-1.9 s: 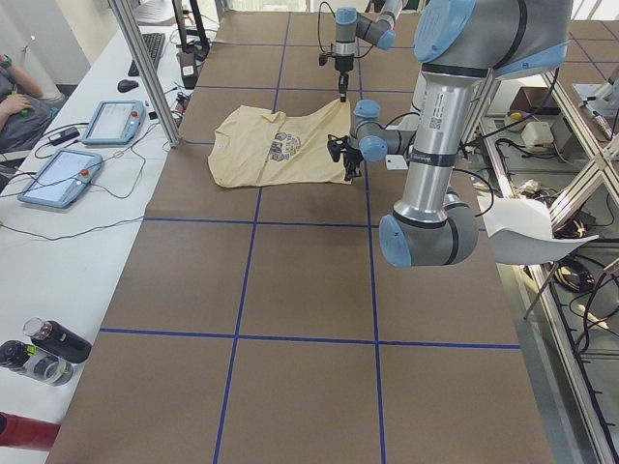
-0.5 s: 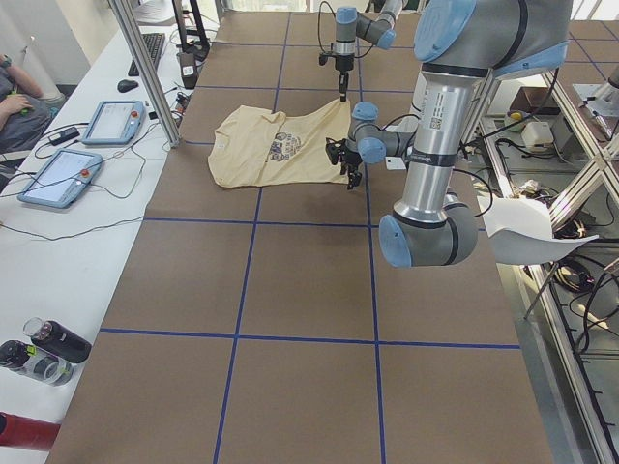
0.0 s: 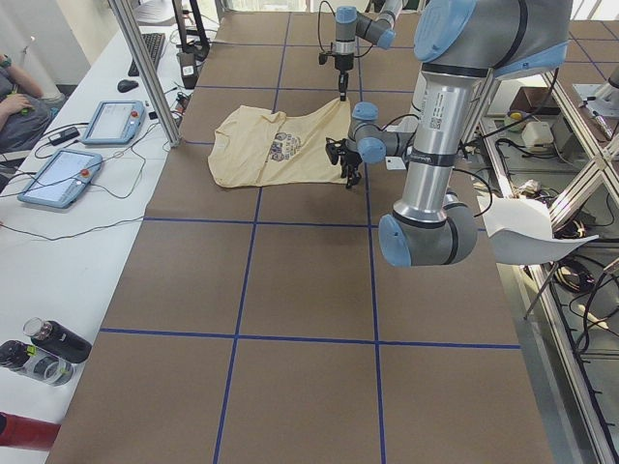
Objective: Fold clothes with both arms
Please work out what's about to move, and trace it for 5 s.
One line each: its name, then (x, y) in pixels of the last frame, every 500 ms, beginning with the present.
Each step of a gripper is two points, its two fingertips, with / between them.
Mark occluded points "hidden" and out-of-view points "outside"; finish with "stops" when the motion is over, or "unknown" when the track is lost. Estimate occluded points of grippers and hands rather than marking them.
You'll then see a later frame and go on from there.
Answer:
pale yellow printed T-shirt: (280, 147) (280, 147) (280, 146) (284, 144) (289, 142) (292, 142) (289, 142) (279, 141) (276, 142) (273, 143) (271, 144)
robot's left gripper: (348, 188)/(343, 178) (346, 185)/(344, 179) (345, 178)/(345, 178) (348, 170)/(348, 170) (365, 159)/(365, 159) (371, 155)/(371, 155) (340, 143)/(340, 142) (302, 135)/(302, 135) (276, 144)/(276, 144) (268, 152)/(268, 152) (259, 150)/(259, 150)
robot's right gripper: (342, 101)/(343, 101) (342, 101)/(342, 100) (342, 100)/(342, 100) (345, 96)/(346, 96) (359, 96)/(359, 96) (357, 92)/(357, 92) (328, 88)/(328, 88) (304, 78)/(304, 78) (285, 77)/(285, 77) (272, 84)/(273, 83) (264, 90)/(264, 90)

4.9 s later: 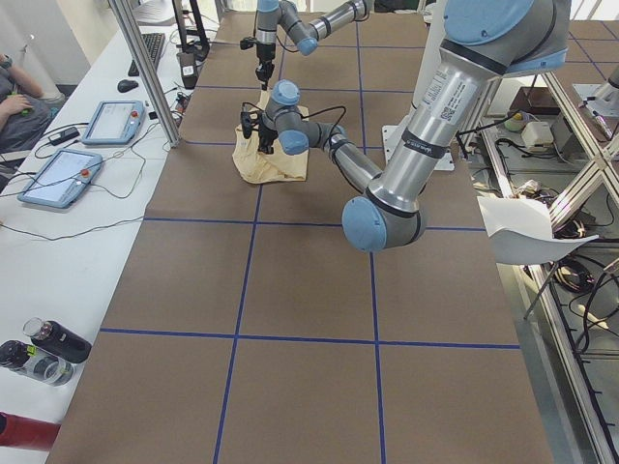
robot's left gripper: (261, 150)/(260, 150) (249, 154)/(249, 154) (250, 157)/(249, 157) (250, 157)/(250, 157) (250, 159)/(250, 159) (245, 163)/(245, 163) (244, 160)/(244, 160) (244, 155)/(244, 154) (248, 162)/(242, 145) (253, 153)/(246, 132) (257, 149)/(250, 128)
robot's right gripper: (264, 90)/(265, 90) (262, 90)/(262, 90) (260, 92)/(260, 92) (259, 95)/(259, 95) (258, 97)/(258, 97) (256, 98)/(256, 98) (254, 98)/(255, 98) (254, 99)/(255, 99) (250, 100)/(256, 96) (263, 100)/(271, 95) (287, 112)/(294, 105)

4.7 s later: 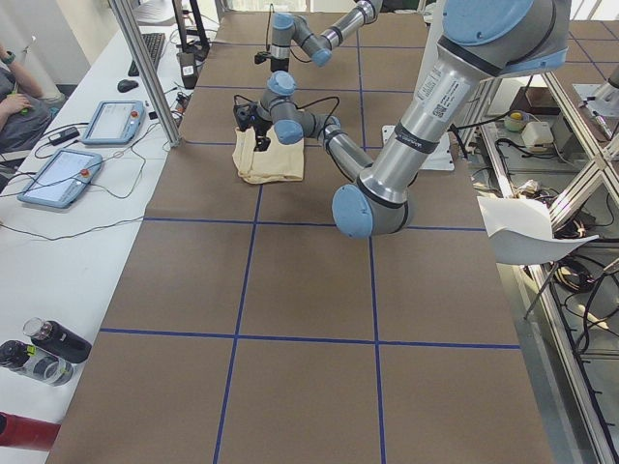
pale yellow printed T-shirt: (270, 146) (270, 146) (270, 146) (271, 145) (272, 145) (283, 148) (298, 150) (320, 150) stops
robot's left gripper: (255, 150)/(248, 130) (258, 148)/(250, 127) (258, 148)/(250, 127) (258, 147)/(251, 126) (258, 147)/(251, 126) (260, 146)/(252, 125) (264, 148)/(256, 126) (267, 150)/(259, 129) (284, 155)/(278, 133) (299, 170)/(292, 148) (301, 185)/(294, 165)
robot's right gripper: (273, 102)/(280, 96) (290, 115)/(297, 108) (292, 117)/(299, 110) (295, 116)/(298, 113) (301, 117)/(301, 117) (322, 122)/(323, 122) (357, 132)/(357, 131) (371, 133)/(373, 131) (343, 120)/(351, 115) (321, 106)/(330, 103) (314, 103)/(324, 101)

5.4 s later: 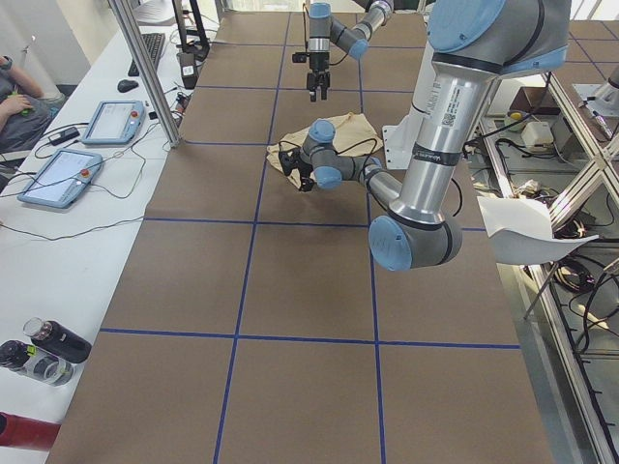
pale yellow printed T-shirt: (322, 149) (322, 149) (322, 149) (323, 147) (324, 144) (316, 145) (307, 146) (298, 147) (289, 151) (280, 154) (275, 156)
robot's left gripper: (300, 190)/(293, 171) (300, 192)/(293, 174) (300, 190)/(295, 175) (298, 181)/(298, 181) (294, 168)/(294, 168) (273, 157)/(273, 157) (253, 149)/(253, 149) (234, 153)/(234, 153) (225, 159)/(225, 158) (229, 160)/(226, 150) (249, 168)/(245, 145)
robot's right gripper: (313, 102)/(323, 100) (312, 101)/(322, 99) (312, 100)/(322, 99) (311, 100)/(321, 98) (310, 96)/(320, 95) (307, 92)/(318, 91) (306, 91)/(316, 90) (305, 90)/(316, 89) (305, 91)/(316, 90) (306, 94)/(315, 92) (313, 113)/(315, 106)

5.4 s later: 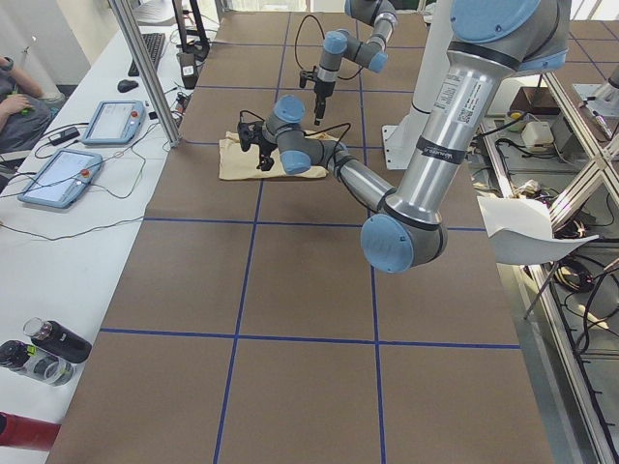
robot's right gripper: (315, 130)/(314, 118) (314, 139)/(311, 125) (318, 140)/(314, 125) (318, 140)/(314, 125) (315, 138)/(312, 123) (313, 127)/(309, 113) (303, 121)/(299, 107) (281, 131)/(277, 116) (269, 138)/(266, 125) stops

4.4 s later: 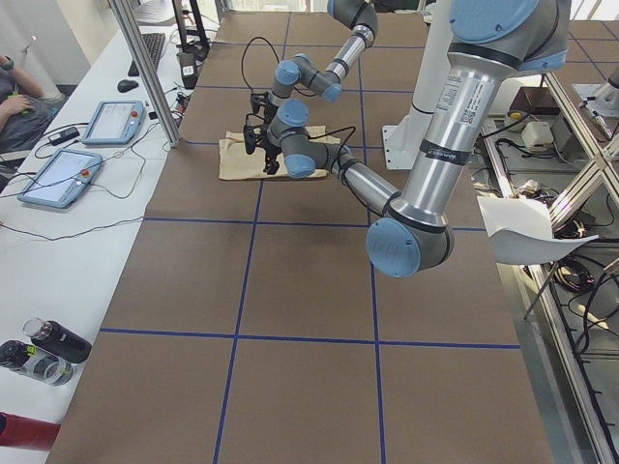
robot's right gripper: (268, 140)/(265, 127) (268, 140)/(264, 127) (263, 132)/(260, 119) (261, 118)/(257, 106) (252, 113)/(247, 101) (241, 122)/(237, 108) (240, 134)/(236, 117) (242, 136)/(237, 120) (239, 132)/(235, 115) (229, 115)/(226, 98) (231, 104)/(229, 89)

